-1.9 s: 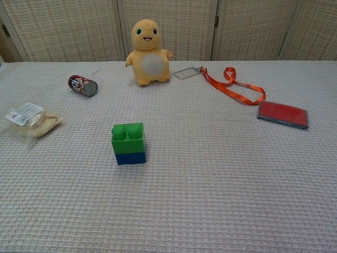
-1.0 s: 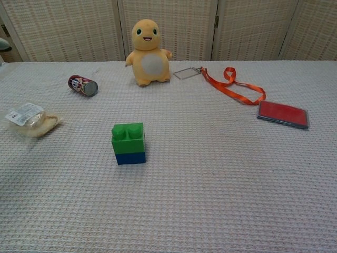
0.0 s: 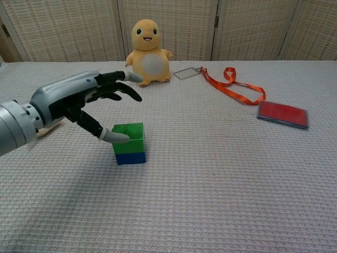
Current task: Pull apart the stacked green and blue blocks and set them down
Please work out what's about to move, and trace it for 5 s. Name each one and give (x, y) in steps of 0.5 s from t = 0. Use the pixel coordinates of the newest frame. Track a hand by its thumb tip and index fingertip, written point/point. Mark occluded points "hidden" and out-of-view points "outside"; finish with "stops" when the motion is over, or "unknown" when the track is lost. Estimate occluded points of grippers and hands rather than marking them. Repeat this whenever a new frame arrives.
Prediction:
green toy block: (128, 138) (128, 138) (128, 138) (128, 138) (128, 137) (127, 133) (124, 124) (117, 105) (120, 88) (123, 74) (126, 71)
blue toy block: (131, 149) (131, 149) (131, 149) (131, 149) (131, 149) (131, 145) (128, 138) (124, 120) (129, 105) (132, 93) (135, 91)
left robot hand: (130, 139)/(143, 80) (133, 143)/(142, 88) (135, 147)/(141, 96) (136, 147)/(141, 105) (136, 147)/(138, 108) (136, 141)/(135, 116) (133, 134)/(131, 108) (126, 112)/(124, 86) (131, 94)/(128, 66) (133, 80)/(129, 52) (137, 77)/(132, 49)
right robot hand: outside outside outside outside outside outside outside (336, 103)/(330, 71) (273, 103)/(255, 75) (214, 94)/(198, 73) (178, 94)/(168, 76)

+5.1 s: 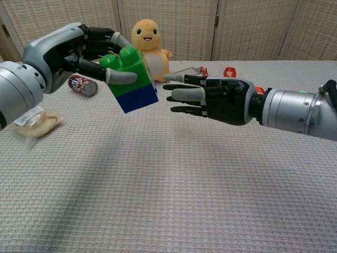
green toy block: (127, 71) (136, 72) (139, 73) (137, 74) (135, 73) (131, 61) (119, 76) (118, 108) (128, 130) (136, 145) (137, 148)
blue toy block: (135, 91) (143, 92) (145, 94) (144, 96) (148, 97) (153, 100) (182, 103) (218, 118) (229, 136) (208, 144) (191, 147)
left robot hand: (137, 77)/(133, 50) (147, 79)/(142, 51) (150, 78)/(143, 52) (147, 79)/(140, 54) (145, 76)/(137, 52) (141, 63)/(128, 46) (128, 78)/(114, 63) (125, 111)/(114, 97) (135, 133)/(125, 118) (139, 131)/(142, 106) (95, 103)/(109, 67)
right robot hand: (172, 94)/(163, 77) (155, 100)/(151, 81) (140, 103)/(144, 83) (140, 101)/(145, 83) (142, 100)/(148, 83) (148, 105)/(154, 87) (177, 111)/(180, 88) (214, 128)/(212, 100) (226, 148)/(221, 118) (231, 146)/(215, 113) (267, 122)/(239, 79)

